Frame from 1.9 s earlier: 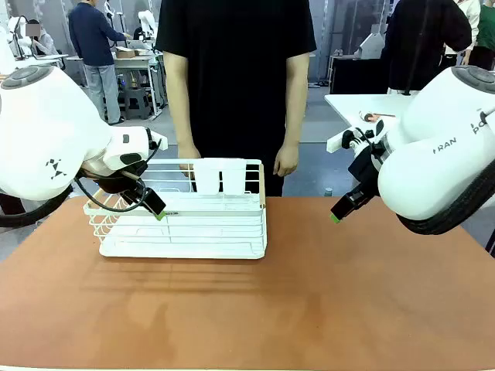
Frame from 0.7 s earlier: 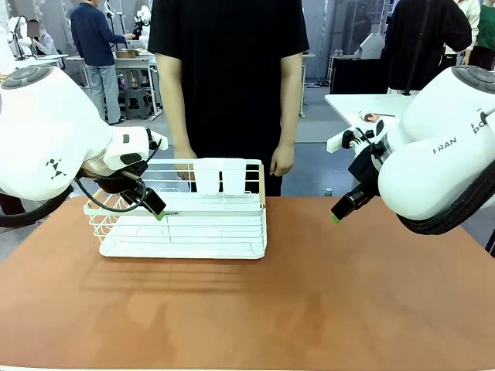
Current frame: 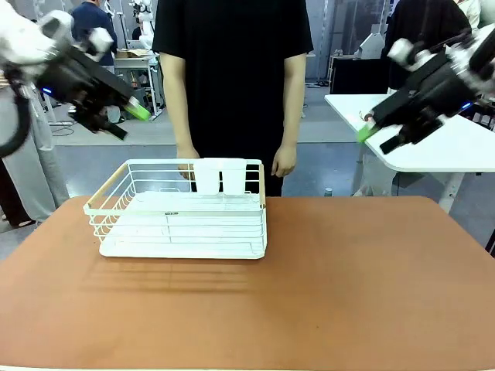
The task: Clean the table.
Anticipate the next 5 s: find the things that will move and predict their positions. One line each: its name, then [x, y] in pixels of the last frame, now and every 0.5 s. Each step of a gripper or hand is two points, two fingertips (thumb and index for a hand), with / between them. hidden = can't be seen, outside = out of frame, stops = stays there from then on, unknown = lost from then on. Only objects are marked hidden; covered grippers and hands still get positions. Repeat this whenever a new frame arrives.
pink lint roller: [375, 117] [375, 117] [375, 117] [375, 117] [375, 117] [375, 117] [377, 113] [380, 110] [359, 111] [268, 125] [247, 120]
hand on the left: [199, 172]/[193, 179] [199, 172]/[193, 179] [199, 172]/[193, 179] [200, 172]/[193, 179] [208, 175]/[202, 183] [216, 178]/[210, 186] [240, 171]/[234, 178] [264, 164]/[257, 170] [278, 154]/[271, 159] [253, 132]/[251, 139] [240, 119]/[241, 129]
hand on the right: [272, 174]/[278, 177] [273, 174]/[278, 177] [273, 174]/[278, 177] [273, 172]/[278, 175] [280, 157]/[285, 161] [287, 141]/[292, 147] [318, 129]/[323, 134] [348, 117]/[354, 121] [353, 109]/[359, 115] [270, 120]/[273, 128] [246, 115]/[248, 126]
robot's left gripper: [146, 122]/[127, 138] [52, 92]/[47, 128] outside [3, 84]/outside outside stops
robot's right gripper: [380, 148]/[358, 136] [454, 128]/[452, 86] outside outside outside stops

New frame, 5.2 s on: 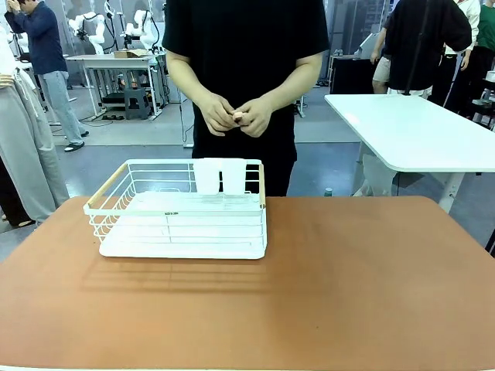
pink lint roller: [239, 117] [129, 101] [105, 105] [98, 115] [94, 118] [94, 119] [94, 121] stops
hand on the left: [234, 114]/[237, 125] [128, 95]/[118, 110] [102, 99]/[99, 113] [97, 109]/[92, 121] [93, 111]/[88, 124] [94, 112]/[88, 125] [94, 112]/[89, 126] [95, 113]/[90, 126] stops
hand on the right: [236, 114]/[238, 124] [312, 177]/[316, 183] [300, 179]/[303, 184] [286, 182]/[288, 186] [284, 182]/[286, 186] [286, 182]/[288, 186] stops
robot's left gripper: outside outside outside outside [10, 65]/outside [44, 77]/[19, 113] [59, 86]/[36, 123] [69, 93]/[49, 131] [76, 97]/[58, 134] [82, 107]/[67, 138] [83, 114]/[75, 132]

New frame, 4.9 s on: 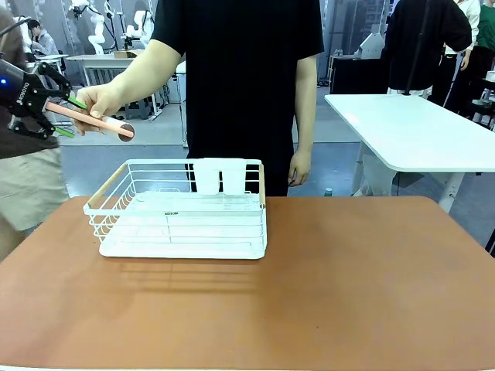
pink lint roller: [96, 123] [97, 124] [97, 126] [96, 126] [97, 127] [97, 127] [97, 127] [97, 127] [97, 127] [99, 127] [105, 129]
white dish rack: [183, 210] [183, 210] [183, 210] [183, 210] [183, 210] [183, 210] [183, 210] [194, 199] [247, 153] [253, 142] [235, 132]
hand on the left: [95, 115]/[93, 128] [96, 117]/[94, 129] [94, 118]/[88, 132] [108, 129]/[97, 148] [165, 171]/[160, 180] [175, 172]/[170, 183] [141, 172]/[131, 192] [142, 155]/[131, 174] [182, 131]/[175, 150] [189, 123]/[185, 144] [180, 116]/[176, 135]
hand on the right: [289, 182]/[291, 185] [289, 182]/[291, 185] [288, 182]/[290, 185] [287, 183]/[289, 187] [285, 183]/[287, 188] [277, 185]/[280, 195] [266, 183]/[271, 206] [267, 175]/[277, 196] [311, 132]/[307, 149] [312, 120]/[304, 137] [293, 115]/[286, 132]
robot's left gripper: [83, 110]/[72, 134] [81, 119]/[79, 124] [83, 115]/[79, 123] [82, 115]/[79, 123] [83, 115]/[79, 123] [83, 115]/[79, 123] [83, 115]/[79, 123] [83, 115]/[79, 123] [83, 115]/[79, 123] [83, 115]/[79, 123] [91, 117]/[86, 124]

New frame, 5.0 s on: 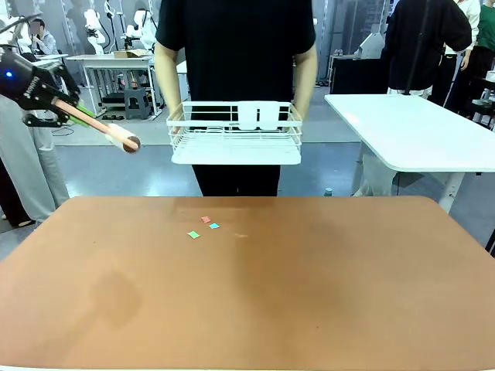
pink lint roller: [105, 129] [116, 164] [123, 183] [127, 187] [136, 196] [156, 206] [172, 211] [188, 215] [204, 218] [220, 217] [219, 196]
white dish rack: [235, 132] [227, 124] [235, 123] [248, 124] stops
green paper scrap: [193, 234] [193, 234] [193, 234] [193, 234] [193, 234] [193, 234] hidden hidden hidden hidden [237, 205]
red paper scrap: [206, 220] [206, 220] [206, 220] [206, 220] [206, 220] [206, 220] hidden hidden hidden [237, 206] [231, 185]
hand on the left: [180, 116]/[176, 135] [174, 109]/[169, 126] [183, 106]/[179, 124] [193, 106]/[190, 124] stops
hand on the right: [293, 115]/[286, 132] [282, 107]/[275, 122] [291, 105]/[286, 122] [303, 105]/[298, 123] stops
robot's left gripper: [91, 117]/[86, 124] [108, 161]/[101, 164] [116, 171]/[111, 174] [118, 171]/[112, 174] [128, 184]/[123, 187] [145, 195]/[140, 198] [151, 205]/[146, 208] [172, 206]/[167, 210] [198, 207]/[193, 211] [214, 206]/[209, 210] [209, 187]/[205, 192]

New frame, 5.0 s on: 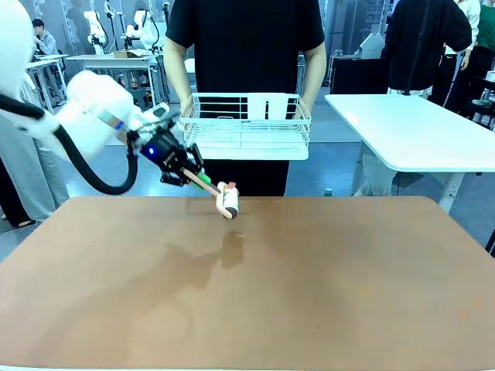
pink lint roller: [219, 196] [191, 169] [125, 161] [65, 152] [71, 155] stops
white dish rack: [245, 127] [246, 127] [247, 127] [247, 127] [244, 128] [238, 131] [232, 142] [232, 167] [235, 200] [234, 211] [234, 211]
green paper scrap: [237, 205] hidden [142, 181] [80, 175] [87, 177] stops
red paper scrap: [231, 185] [207, 159] [146, 155] [87, 148] [94, 151] stops
hand on the left: [191, 107]/[188, 126] [192, 107]/[189, 126] [193, 107]/[189, 125] [193, 107]/[189, 126] [189, 109]/[186, 128] [184, 111]/[180, 129] [177, 121]/[171, 140] [169, 142]/[163, 162] [162, 172]/[153, 191] [162, 179]/[153, 192] [191, 170]/[188, 179]
hand on the right: [300, 108]/[295, 123] [300, 108]/[295, 123] [301, 108]/[295, 123] [301, 108]/[295, 124] [298, 110]/[293, 125] [293, 112]/[288, 128] [288, 122]/[285, 139] [294, 142]/[297, 161] [308, 171]/[316, 191] [314, 183]/[321, 197] [304, 178]/[307, 184]
robot's left gripper: [209, 187]/[205, 192] [190, 157]/[185, 162] [111, 145]/[105, 148] [57, 136]/[50, 138] [64, 139]/[56, 141] stops

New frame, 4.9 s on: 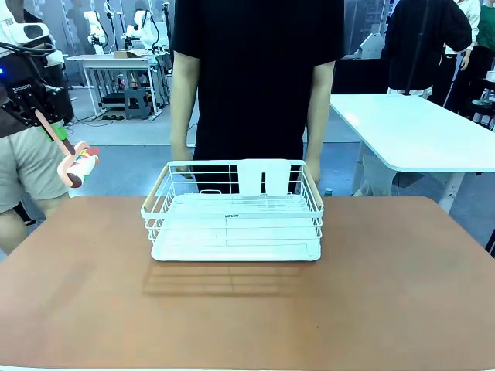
pink lint roller: [70, 155] [70, 155] [76, 152] [81, 159] [90, 170] [101, 185] [102, 208] [102, 211] [102, 214] [100, 222] [99, 226]
hand on the left: [191, 169]/[188, 178] [190, 175]/[187, 184] [174, 170]/[169, 179] [181, 167]/[176, 175] [200, 170]/[196, 179] [205, 169]/[201, 178] [202, 169]/[198, 178] [201, 170]/[197, 178] [200, 170]/[196, 179] [203, 170]/[199, 178] [207, 169]/[203, 177]
hand on the right: [308, 179]/[311, 185] [288, 175]/[291, 182] [268, 170]/[271, 176] [268, 165]/[273, 172] [281, 163]/[285, 170] [278, 162]/[282, 169] [280, 162]/[284, 169] [278, 162]/[282, 169] [276, 162]/[281, 169] [279, 163]/[283, 169] [283, 164]/[287, 171]
robot's left gripper: [63, 139]/[55, 140] [63, 139]/[55, 140] [68, 135]/[60, 137] [73, 145]/[67, 149] [84, 156]/[79, 160] [93, 173]/[88, 178] [95, 195]/[91, 200] [98, 195]/[90, 206] [95, 191]/[77, 214] [83, 190]/[64, 217] [84, 189]/[65, 216]

